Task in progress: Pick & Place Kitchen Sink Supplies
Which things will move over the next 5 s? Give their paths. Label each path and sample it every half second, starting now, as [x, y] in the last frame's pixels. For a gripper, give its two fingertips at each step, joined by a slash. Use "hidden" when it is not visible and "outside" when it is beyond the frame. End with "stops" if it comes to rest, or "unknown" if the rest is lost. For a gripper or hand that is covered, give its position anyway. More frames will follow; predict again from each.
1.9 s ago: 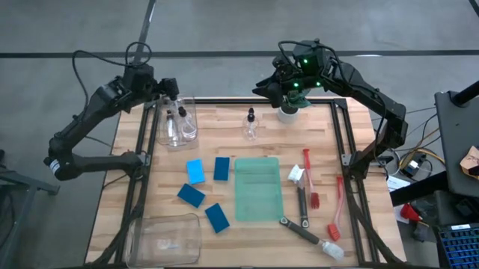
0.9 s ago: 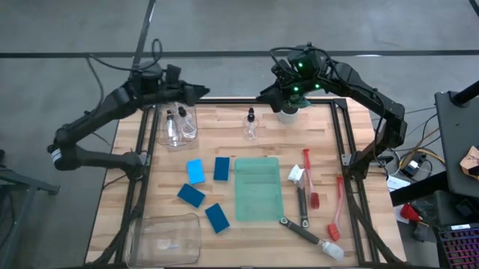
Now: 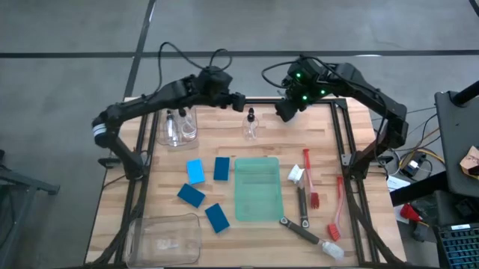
clear bottle with black cap: [251, 126] [251, 126] [251, 126] [250, 126] [248, 126] [243, 123] [219, 124] [188, 125] [178, 128] [175, 131] [174, 131]
robot's left gripper: [238, 99]/[246, 101] [246, 104]/[254, 106] [246, 109]/[254, 112] [244, 110]/[252, 112] [246, 110]/[249, 111] [241, 106]/[244, 108] [216, 105]/[219, 106] [181, 106]/[185, 108] [180, 109]/[183, 110] [184, 117]/[188, 118] [181, 124]/[186, 125]

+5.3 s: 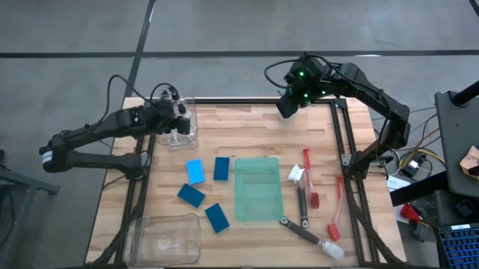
red brush with dark bristles: [311, 180] [311, 180] [311, 180] [311, 180] [311, 180] [311, 180] [310, 180] [310, 179] [310, 179] [297, 181] [280, 183]
robot's left gripper: [178, 120]/[187, 121] [176, 109]/[185, 112] [191, 107]/[195, 113] [200, 118]/[202, 125] [206, 113]/[206, 121] [208, 113]/[208, 120] stops
robot's right gripper: [278, 106]/[284, 102] [278, 107]/[284, 102] [277, 125]/[284, 121] [282, 145]/[291, 142] [294, 171]/[303, 168] [306, 179]/[315, 177] [308, 183]/[317, 181] [305, 185]/[313, 183] [307, 184]/[308, 184] [282, 176]/[283, 176] [255, 185]/[256, 185]

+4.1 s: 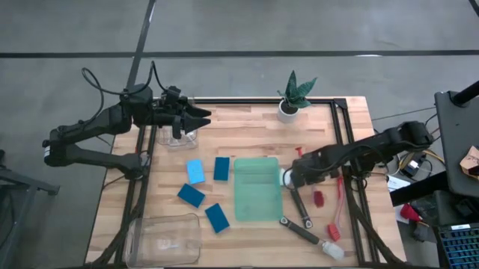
red brush with dark bristles: [310, 179] [293, 181] [277, 184] [260, 186] [260, 190] stops
black dish brush with white bristles: [296, 197] [296, 197] [296, 197] [296, 197] [296, 197] [296, 197] [297, 196] [298, 196] [299, 196] [288, 185] [277, 175]
robot's right gripper: [308, 183]/[309, 183] [274, 175]/[275, 175] [256, 190]/[257, 189] [259, 191]/[260, 191] [260, 193]/[262, 191] [253, 193]/[260, 189] [284, 189]/[293, 183] [290, 199]/[300, 193] [295, 198]/[303, 194] [298, 197]/[301, 196] [285, 188]/[288, 188]

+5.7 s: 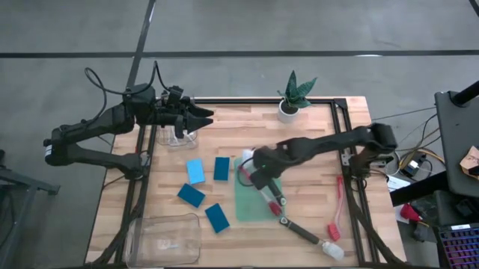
black dish brush with white bristles: [263, 176] [254, 188] stops
black bottle brush with white head: [313, 238] [313, 238] [313, 238] [313, 238] [313, 238] [313, 239] [314, 237] [314, 234] [318, 226] [290, 202] [256, 175]
robot's right gripper: [261, 179]/[265, 177] [251, 189]/[255, 187] [252, 189]/[257, 186] [254, 194]/[263, 186] [287, 223]/[291, 211] [303, 240]/[308, 230] [303, 239]/[309, 230] [304, 234]/[308, 229] [307, 227]/[310, 222] [279, 186]/[283, 184] [246, 170]/[251, 169]

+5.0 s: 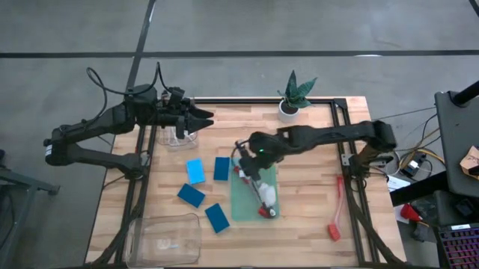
black bottle brush with white head: [256, 175] [257, 181] [258, 188] stops
red dish brush: [338, 210] [338, 210] [338, 210] [338, 210] [338, 210] [338, 210] [338, 210] [337, 210] [331, 210] [320, 211] [298, 191]
robot's right gripper: [246, 170]/[251, 169] [247, 183]/[251, 181] [246, 186]/[254, 182] [248, 184]/[259, 178] [286, 190]/[299, 186] [314, 220]/[328, 219] [327, 217]/[340, 217] [328, 216]/[339, 216] [326, 215]/[332, 215] [321, 217]/[323, 216] [303, 204]/[304, 203]

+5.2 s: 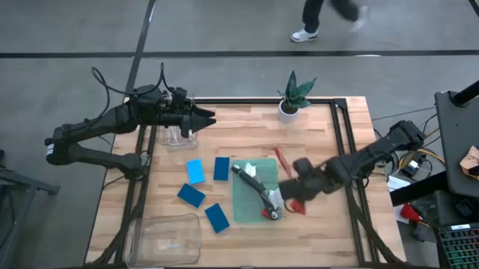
red dish brush: [290, 182] [260, 164] [247, 182] [245, 188] [241, 193] stops
robot's left gripper: [214, 114]/[215, 120] [214, 114]/[215, 120] [214, 114]/[215, 120] [213, 116]/[215, 121] [213, 121]/[217, 127] [210, 149]/[213, 157] [196, 160]/[201, 170] [194, 174]/[194, 186] [198, 172]/[199, 185] [196, 173]/[197, 185] [195, 178]/[195, 181]
robot's right gripper: [290, 190]/[292, 189] [259, 171]/[261, 170] [247, 187]/[249, 186] [247, 196]/[250, 194] [237, 187]/[244, 182] [245, 161]/[251, 156] [246, 158]/[252, 154] [246, 157]/[252, 152] [247, 156]/[253, 152] stops

